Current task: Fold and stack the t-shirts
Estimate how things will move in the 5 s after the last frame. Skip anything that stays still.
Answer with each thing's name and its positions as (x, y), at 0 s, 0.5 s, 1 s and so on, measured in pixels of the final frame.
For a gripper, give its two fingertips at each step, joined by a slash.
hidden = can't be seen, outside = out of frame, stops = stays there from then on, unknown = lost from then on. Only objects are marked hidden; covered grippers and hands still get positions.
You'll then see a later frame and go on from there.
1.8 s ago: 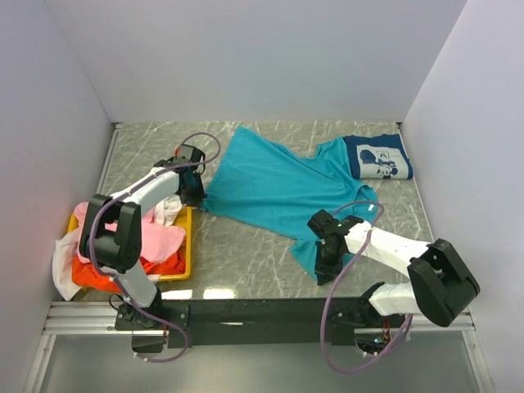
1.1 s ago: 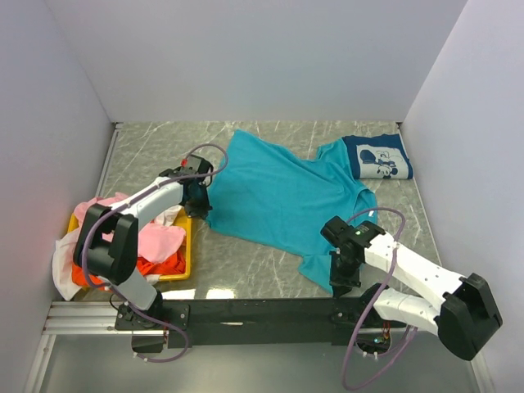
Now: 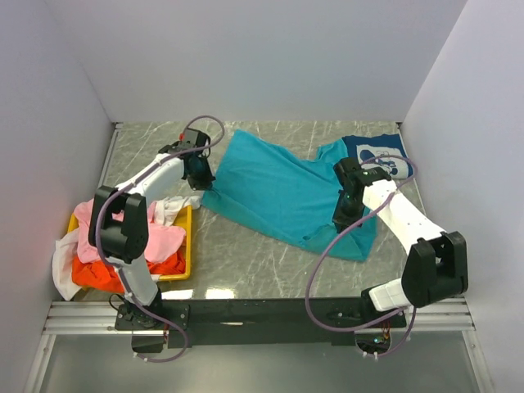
robot's left gripper: (210, 188)/(210, 188) (210, 180)/(210, 180) (211, 172)/(211, 172) (212, 171)/(212, 171) (209, 168)/(219, 165) (205, 183)/(227, 174) (214, 190)/(235, 179) (209, 188)/(229, 176) (208, 188)/(229, 177) (202, 198)/(224, 186) (199, 199)/(221, 188)
robot's right gripper: (340, 232)/(340, 232) (349, 209)/(349, 209) (351, 201)/(351, 201) (352, 200)/(352, 200) (348, 195)/(357, 198) (349, 228)/(364, 234) (350, 241)/(364, 249) (353, 242)/(362, 247) (357, 245)/(357, 245) (358, 252)/(358, 252) (354, 254)/(363, 260)

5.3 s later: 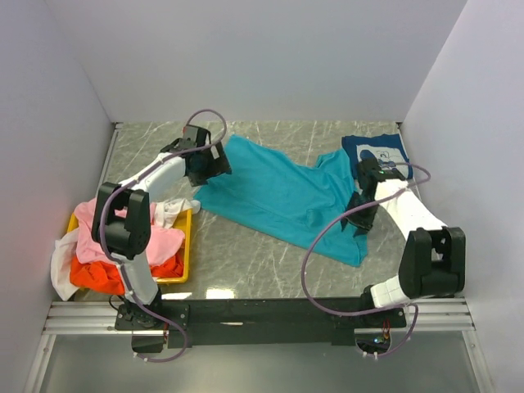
teal t-shirt: (286, 199) (286, 199) (287, 213) (288, 217) (290, 221) stops
robot's left gripper: (208, 183)/(231, 173) (222, 193)/(244, 184) (219, 203)/(241, 194) (216, 212)/(238, 203) (216, 198)/(239, 189) (222, 181)/(245, 173) (221, 172)/(243, 164) (219, 172)/(241, 164) (219, 172)/(241, 164) (221, 168)/(239, 162) (223, 157)/(236, 154)
robot's right gripper: (343, 231)/(353, 236) (328, 229)/(336, 233) (330, 248)/(338, 252) (332, 259)/(340, 263) (344, 219)/(352, 224) (351, 184)/(358, 187) (352, 169)/(359, 173) (351, 174)/(357, 177) (351, 184)/(358, 187) stops

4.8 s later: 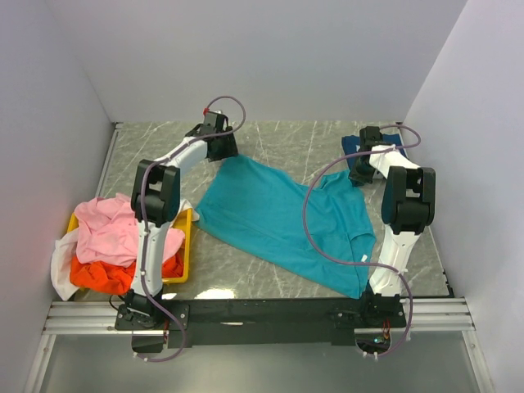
teal t-shirt: (291, 223) (291, 223) (291, 223) (289, 217) (288, 206) (287, 205) (286, 210) (283, 215) (281, 217) stops
robot's left gripper: (222, 159)/(236, 155) (227, 153)/(236, 152) (236, 152)/(237, 152) (233, 148)/(233, 148) (230, 136)/(230, 136) (225, 143)/(225, 143) (216, 152)/(216, 152) (210, 161)/(210, 161) (207, 172)/(207, 172) (194, 176)/(210, 170) (216, 168)/(233, 162)
robot's right gripper: (355, 186)/(355, 186) (354, 186)/(354, 186) (354, 186)/(354, 186) (354, 181)/(354, 181) (358, 157)/(358, 157) (358, 167)/(358, 167) (356, 198)/(356, 198) (357, 215)/(357, 215) (351, 235)/(351, 235) (340, 244)/(347, 247) (327, 213)/(334, 216)

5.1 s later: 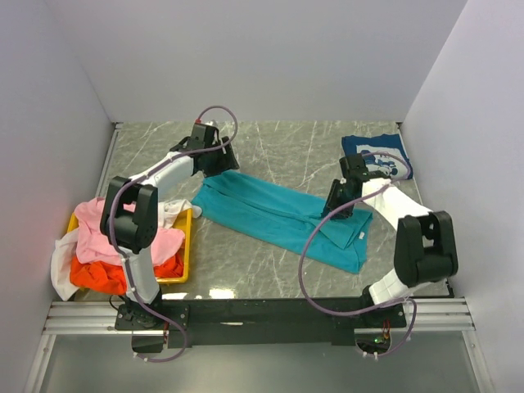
robot's left gripper: (220, 172)/(237, 166) (220, 174)/(237, 168) (220, 175)/(236, 169) (219, 181)/(235, 175) (218, 185)/(234, 179) stops
robot's right gripper: (323, 214)/(330, 217) (315, 210)/(322, 213) (312, 211)/(318, 213) (312, 217)/(312, 217) (307, 230)/(307, 230) (313, 218)/(320, 220) (339, 216)/(346, 219) (340, 222)/(346, 225) (343, 227)/(343, 227) (344, 227)/(345, 227) (342, 230)/(345, 232)

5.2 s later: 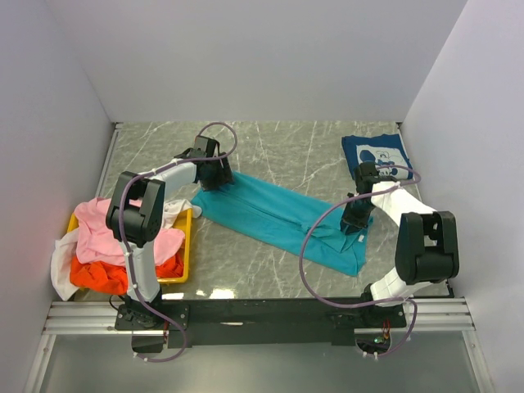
robot's left gripper: (218, 188)/(234, 183) (218, 188)/(234, 183) (219, 188)/(234, 182) (219, 186)/(235, 180) (208, 175)/(224, 168) (204, 173)/(219, 166) (204, 176)/(216, 171) (207, 183)/(212, 181) (205, 178)/(212, 175) (207, 182)/(209, 181) (205, 183)/(205, 183)
robot's right gripper: (342, 231)/(345, 233) (342, 232)/(342, 232) (329, 241)/(329, 241) (322, 244)/(330, 246) (350, 223)/(357, 227) (362, 222)/(369, 228) stops

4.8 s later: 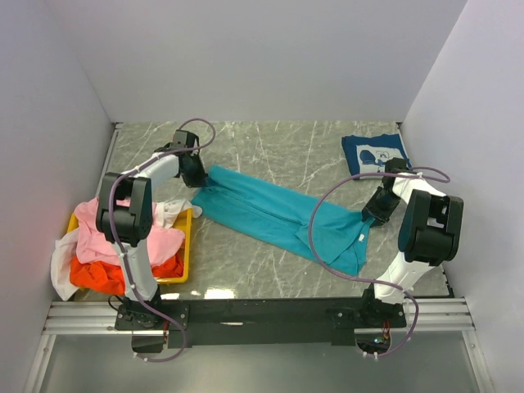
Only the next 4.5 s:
teal t-shirt: (283, 219) (283, 219) (283, 219) (283, 219) (283, 219) (281, 218) (277, 215) (273, 213) (266, 222) (262, 226)
robot's left gripper: (206, 185)/(206, 185) (204, 181)/(204, 181) (198, 189)/(203, 186) (199, 173)/(214, 167) (218, 185)/(231, 179) (213, 185)/(226, 179) (215, 171)/(227, 165) (220, 159)/(233, 154) (238, 156)/(253, 153) (251, 156)/(266, 154)
robot's right gripper: (364, 221)/(371, 226) (365, 221)/(371, 226) (365, 221)/(371, 226) (366, 219)/(374, 225) (356, 209)/(364, 214) (329, 221)/(337, 225) (324, 220)/(332, 223) (310, 234)/(318, 237) (291, 259)/(300, 260) (275, 271)/(284, 272)

